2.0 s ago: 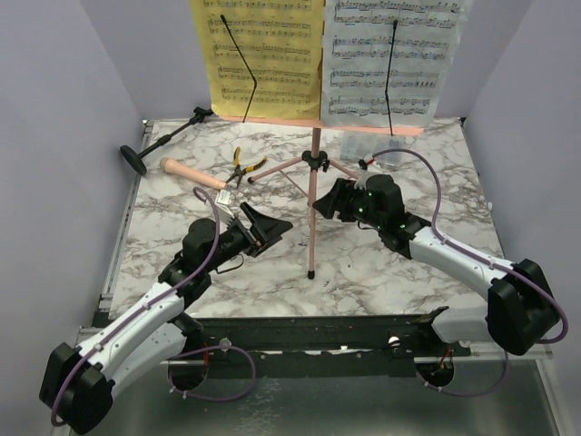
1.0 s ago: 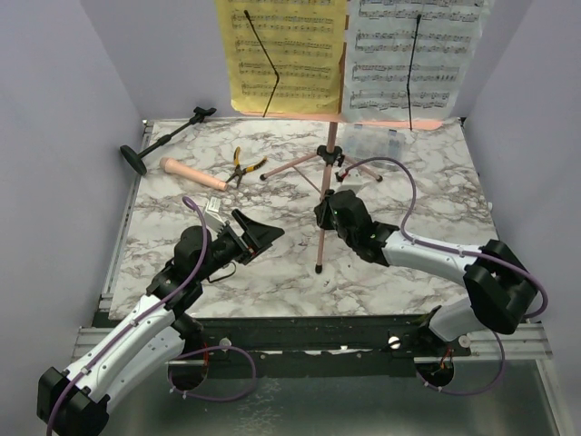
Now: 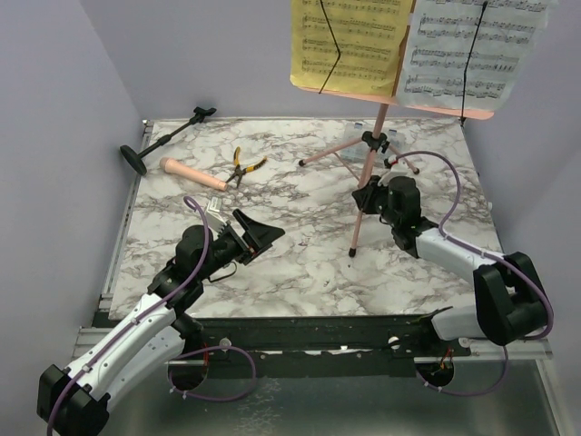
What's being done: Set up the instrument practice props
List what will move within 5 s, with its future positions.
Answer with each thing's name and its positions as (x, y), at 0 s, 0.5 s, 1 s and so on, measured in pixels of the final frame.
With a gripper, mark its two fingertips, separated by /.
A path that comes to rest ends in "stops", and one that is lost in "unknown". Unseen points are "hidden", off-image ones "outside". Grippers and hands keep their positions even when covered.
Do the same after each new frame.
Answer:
black microphone stand: (162, 141) (162, 141) (162, 141) (162, 141) (162, 141) (162, 141) (163, 142) (166, 131) (238, 191) (285, 238) (288, 246)
peach microphone: (192, 173) (192, 173) (192, 173) (192, 173) (189, 175) (186, 178) (180, 193) (177, 205) (174, 204) (176, 194) (179, 188)
robot's left gripper: (271, 243)/(283, 231) (266, 240)/(282, 227) (212, 205)/(223, 179) (175, 157)/(183, 130) (179, 149)/(173, 124) (175, 142)/(167, 128) (169, 137)/(166, 132) (159, 104)/(156, 98) (283, 200)/(283, 194) (303, 248)/(303, 241) (307, 250)/(306, 244)
robot's right gripper: (356, 194)/(360, 194) (356, 201)/(372, 202) (360, 200)/(387, 199) (358, 213)/(382, 212) (361, 219)/(386, 218) (363, 220)/(389, 220) (366, 218)/(392, 218) (370, 218)/(397, 218) (352, 236)/(370, 229) (344, 255)/(351, 228) (294, 276)/(298, 238)

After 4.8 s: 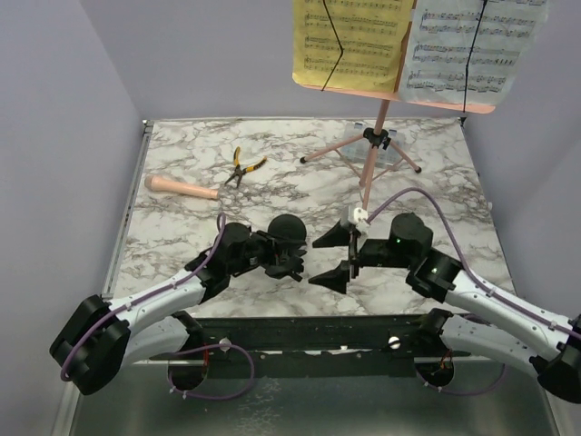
black microphone stand: (287, 244) (290, 247) (289, 245) (289, 249) (280, 259) (269, 259) (273, 240) (276, 230) (281, 224) (288, 223) (308, 222)
peach microphone: (180, 188) (179, 189) (174, 200) (176, 196) (178, 191) stops
robot's left gripper: (305, 249)/(305, 243) (308, 251)/(308, 244) (306, 250)/(306, 243) (306, 245)/(306, 238) (292, 268)/(291, 237) (280, 258)/(278, 238) (288, 239)/(286, 227) (287, 235)/(285, 225) (285, 227)/(282, 217) (284, 225)/(281, 214) (278, 247)/(273, 217)
robot's right gripper: (310, 277)/(313, 243) (280, 284)/(280, 245) (277, 273)/(278, 252) (291, 243)/(294, 240) (299, 233)/(303, 230) (294, 244)/(309, 227) (280, 274)/(286, 243) (271, 244)/(282, 225) (268, 221)/(278, 211) (273, 214)/(278, 209) (302, 192)/(308, 188)

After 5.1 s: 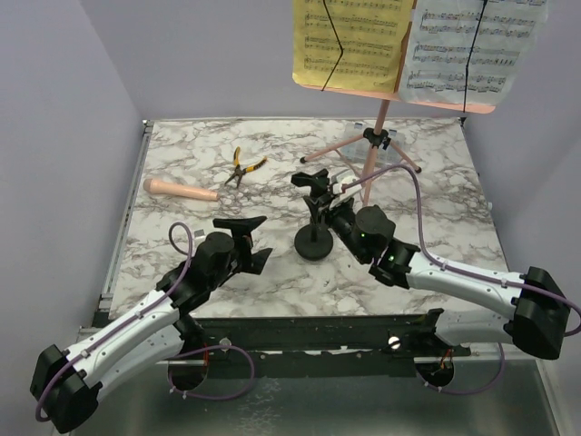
peach microphone: (179, 189) (179, 189) (179, 189) (179, 189) (189, 193) (220, 205) (247, 208) (259, 231) (263, 225) (271, 224) (280, 224)
robot's left gripper: (269, 248)/(264, 218) (223, 229)/(229, 199) (194, 219)/(198, 190) (176, 196)/(174, 175) (175, 203)/(175, 194) (230, 222)/(235, 213) (251, 198)/(255, 196) (264, 221)/(264, 224) (268, 217)/(268, 222) (285, 212)/(284, 216) (293, 194)/(290, 202)
robot's right gripper: (306, 195)/(313, 191) (305, 211)/(319, 203) (317, 229)/(344, 214) (348, 247)/(372, 237) (350, 245)/(376, 240) (349, 252)/(372, 256) (307, 253)/(328, 253) (277, 273)/(275, 259) (264, 277)/(261, 256) (260, 265)/(260, 259) (273, 270)/(274, 261)

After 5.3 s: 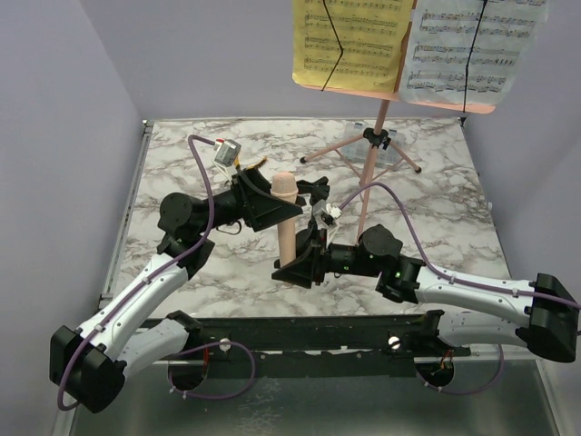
peach microphone: (286, 223) (282, 229) (278, 232) (279, 234) (283, 231) (286, 226) (278, 223) (255, 226) (244, 231) (244, 234) (244, 237)
robot's left gripper: (304, 199)/(301, 206) (302, 198)/(303, 202) (272, 203)/(281, 208) (285, 205)/(291, 206) (284, 209)/(291, 209) (291, 205)/(296, 206) (288, 201)/(293, 203) (252, 202)/(260, 205) (245, 210)/(253, 212) (245, 213)/(253, 215) (245, 215)/(252, 217)
robot's right gripper: (272, 273)/(274, 264) (273, 274)/(277, 262) (295, 270)/(311, 249) (266, 266)/(269, 258) (275, 261)/(278, 253) (273, 257)/(277, 250) (272, 260)/(285, 242) (313, 247)/(338, 229) (328, 210)/(350, 191) (312, 204)/(324, 173) (306, 206)/(313, 174)

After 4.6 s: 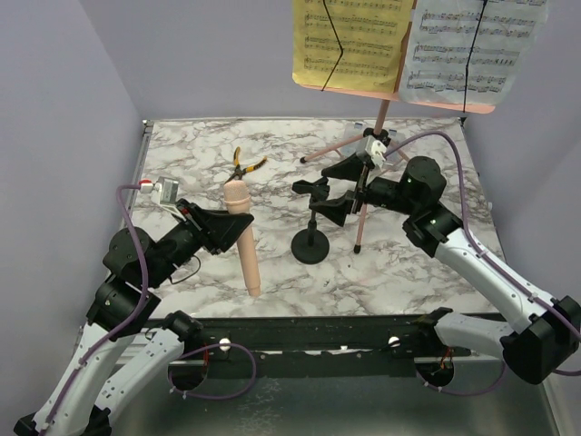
peach microphone: (244, 234) (244, 237) (250, 220) (269, 182) (284, 164) (299, 172) (301, 173) stops
robot's left gripper: (245, 213)/(252, 215) (245, 215)/(252, 218) (248, 209)/(255, 212) (273, 162)/(282, 169) (288, 147)/(297, 157) (307, 157)/(314, 168) (311, 158)/(317, 170) (307, 160)/(315, 171) (293, 156)/(312, 180) (250, 182)/(275, 195) (227, 206)/(254, 213)
robot's right gripper: (310, 204)/(321, 172) (306, 205)/(313, 174) (310, 193)/(313, 181) (310, 190)/(312, 182) (309, 191)/(312, 181) (309, 191)/(311, 181) (308, 196)/(312, 180) (325, 214)/(338, 187) (328, 210)/(346, 201) (321, 182)/(331, 193) (313, 179)/(320, 189)

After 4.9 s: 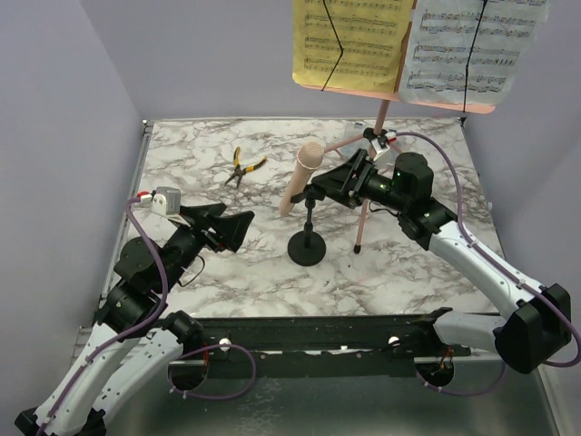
peach microphone: (301, 176) (303, 177) (303, 177) (302, 188) (298, 189) (294, 183) (299, 180) (298, 179) (296, 176) stops
robot's left gripper: (226, 205)/(253, 212) (229, 209)/(256, 214) (229, 212)/(256, 216) (229, 214)/(255, 218) (234, 215)/(259, 219) (261, 240)/(276, 235) (280, 242)/(287, 236) (298, 240)/(298, 239) (296, 246)/(296, 244) (285, 251)/(288, 235) (272, 235)/(280, 220)
robot's right gripper: (313, 180)/(321, 190) (315, 184)/(319, 191) (316, 185)/(319, 191) (313, 206)/(317, 213) (314, 204)/(317, 209) (313, 199)/(313, 204) (315, 193)/(313, 197) (315, 192)/(314, 197) (317, 190)/(316, 194) (321, 183)/(322, 192) (342, 176)/(352, 186)

